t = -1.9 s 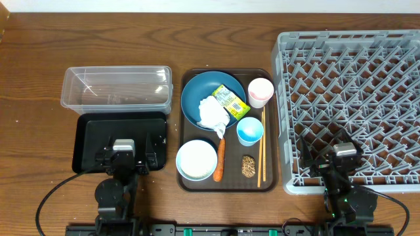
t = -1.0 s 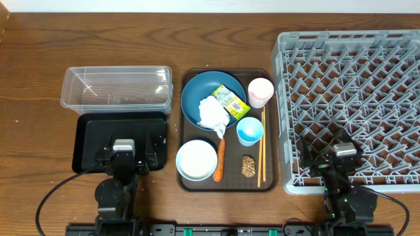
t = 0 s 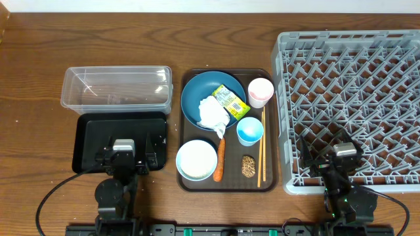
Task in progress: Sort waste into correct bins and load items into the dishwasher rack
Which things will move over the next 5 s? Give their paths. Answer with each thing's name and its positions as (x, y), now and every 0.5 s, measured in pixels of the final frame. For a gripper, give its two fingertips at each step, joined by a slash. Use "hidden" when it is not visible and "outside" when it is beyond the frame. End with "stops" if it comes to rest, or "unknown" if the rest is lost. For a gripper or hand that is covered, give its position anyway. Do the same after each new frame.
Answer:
robot's left gripper: (112, 136)/(146, 135) (112, 136)/(146, 135) (112, 136)/(146, 135) (112, 136)/(146, 135) (112, 136)/(146, 135) (112, 136)/(146, 135) (112, 136)/(146, 134) (106, 133)/(143, 133) (101, 102)/(141, 103) (136, 90)/(160, 89) (165, 96)/(194, 93)

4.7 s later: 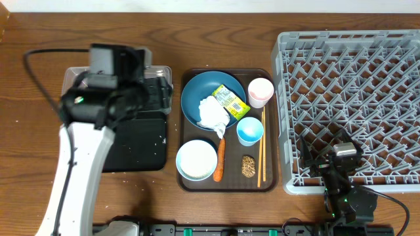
crumpled white napkin: (213, 115) (213, 115) (213, 115) (213, 115) (213, 115) (213, 115) (211, 114) (192, 104) (156, 79) (137, 85) (126, 89)
robot's left gripper: (149, 94)/(172, 91) (170, 99)/(201, 96) (191, 110)/(214, 111) (198, 110)/(221, 111) (202, 110)/(224, 110) (202, 113)/(224, 113) (210, 116)/(211, 116) (189, 87)/(190, 87) (133, 61)/(134, 60) (107, 68)/(108, 68) (105, 75)/(119, 66)

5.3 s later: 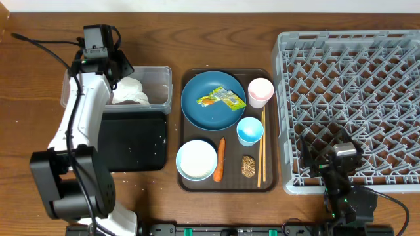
robot's left gripper: (103, 75)/(120, 65) (131, 84)/(150, 75) (163, 90)/(194, 78) (179, 95)/(207, 82) (184, 101)/(209, 86) (200, 97)/(224, 84) (205, 99)/(226, 87) (206, 101)/(225, 89) (213, 105)/(232, 94) (213, 104)/(232, 94) (210, 104)/(228, 94)

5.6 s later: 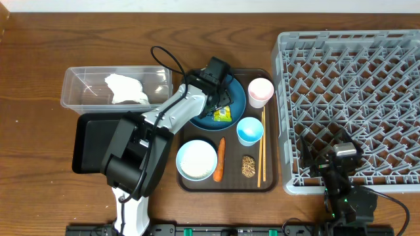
yellow-green wrapper: (219, 106) (218, 107) (217, 105) (202, 93) (147, 67) (108, 76) (112, 87) (106, 94) stops
robot's left gripper: (205, 108)/(223, 98) (208, 106)/(219, 100) (212, 104)/(215, 102) (205, 80)/(205, 80) (138, 54)/(138, 54) (96, 74)/(97, 73) (94, 87)/(99, 73) (93, 88)/(102, 71) (130, 124)/(144, 114) (154, 142)/(163, 139) (162, 148)/(171, 146)

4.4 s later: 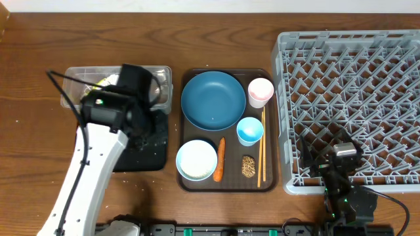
robot's left gripper: (152, 139)/(161, 137) (161, 150)/(169, 149) (175, 138)/(183, 137) (196, 149)/(204, 149) (203, 148)/(211, 149) (206, 149)/(216, 149) (207, 156)/(221, 158) (210, 158)/(224, 160) (209, 161)/(222, 163) (209, 161)/(222, 162) (211, 161)/(218, 162)

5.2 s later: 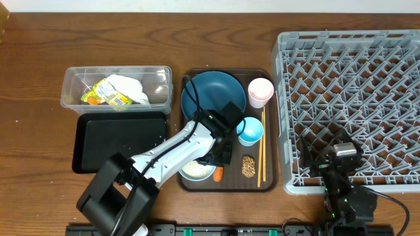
carrot: (220, 160) (220, 160) (216, 160) (213, 159) stops
light blue bowl of rice: (196, 160) (196, 160) (191, 158) stops
brown dried mushroom: (248, 167) (248, 167) (243, 167) stops
robot's left gripper: (211, 161)/(217, 162) (212, 161)/(217, 162) (209, 159)/(210, 159) (207, 160)/(210, 160) (205, 159)/(211, 159) (207, 160)/(209, 160) (206, 163)/(207, 163) (203, 161)/(204, 161) (203, 158)/(204, 158) (197, 154)/(211, 155) (197, 157)/(211, 157)

